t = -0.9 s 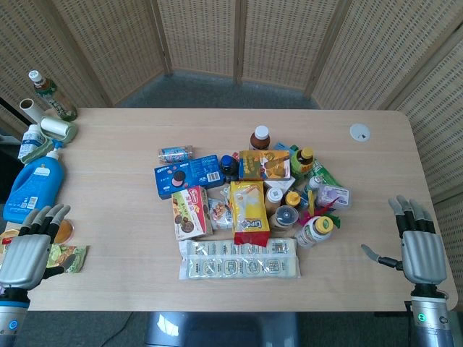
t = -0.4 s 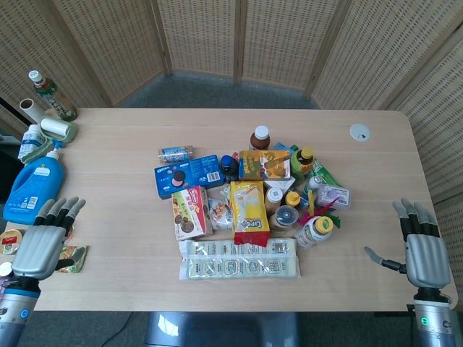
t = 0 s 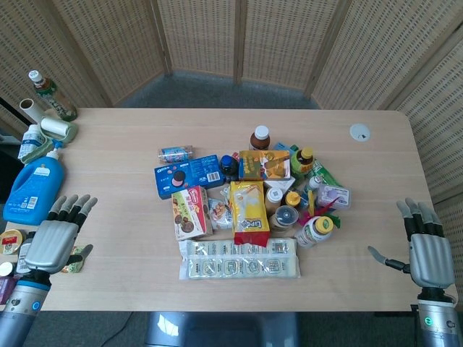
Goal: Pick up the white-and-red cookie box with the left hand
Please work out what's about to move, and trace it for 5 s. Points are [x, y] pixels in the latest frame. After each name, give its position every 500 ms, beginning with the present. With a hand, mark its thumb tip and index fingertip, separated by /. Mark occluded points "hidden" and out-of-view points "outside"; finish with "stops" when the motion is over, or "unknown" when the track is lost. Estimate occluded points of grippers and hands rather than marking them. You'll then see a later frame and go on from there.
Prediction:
white-and-red cookie box: [192, 213] [192, 213] [192, 213] [191, 213] [178, 214] [171, 215] [171, 215] [171, 215] [171, 215] [181, 212] [178, 209]
left robot hand: [92, 246]/[96, 199] [118, 237]/[130, 194] [165, 226]/[183, 187] [189, 226]/[205, 188] [174, 228]/[188, 192] [154, 231]/[167, 195] [145, 233]/[160, 196] [148, 238]/[167, 199] [158, 239]/[176, 202] [176, 234]/[193, 197] [182, 232]/[197, 195]
right robot hand: [368, 247]/[398, 202] [376, 250]/[408, 205] [396, 257]/[433, 214] [404, 260]/[444, 218] [400, 258]/[441, 216] [396, 256]/[436, 214] [398, 257]/[438, 216] [398, 258]/[438, 216] [402, 260]/[443, 219] [408, 263]/[451, 223] [413, 264]/[458, 224]

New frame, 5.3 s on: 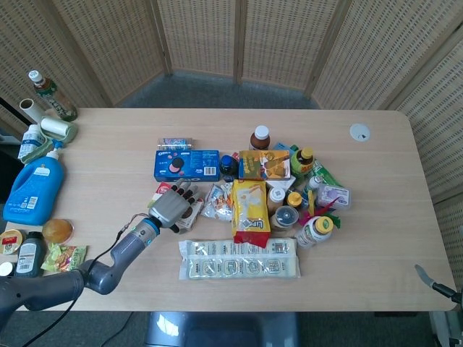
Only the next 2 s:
white-and-red cookie box: [176, 207] [176, 206] [176, 204] [171, 187] [164, 170]
left robot hand: [186, 230]/[200, 194] [179, 229]/[197, 193] [181, 224]/[192, 189] [178, 208]/[181, 164] [174, 194]/[171, 143]
right robot hand: [415, 265]/[462, 226] [415, 265]/[462, 226] [409, 263]/[454, 224] [399, 261]/[438, 220] [392, 260]/[428, 218]

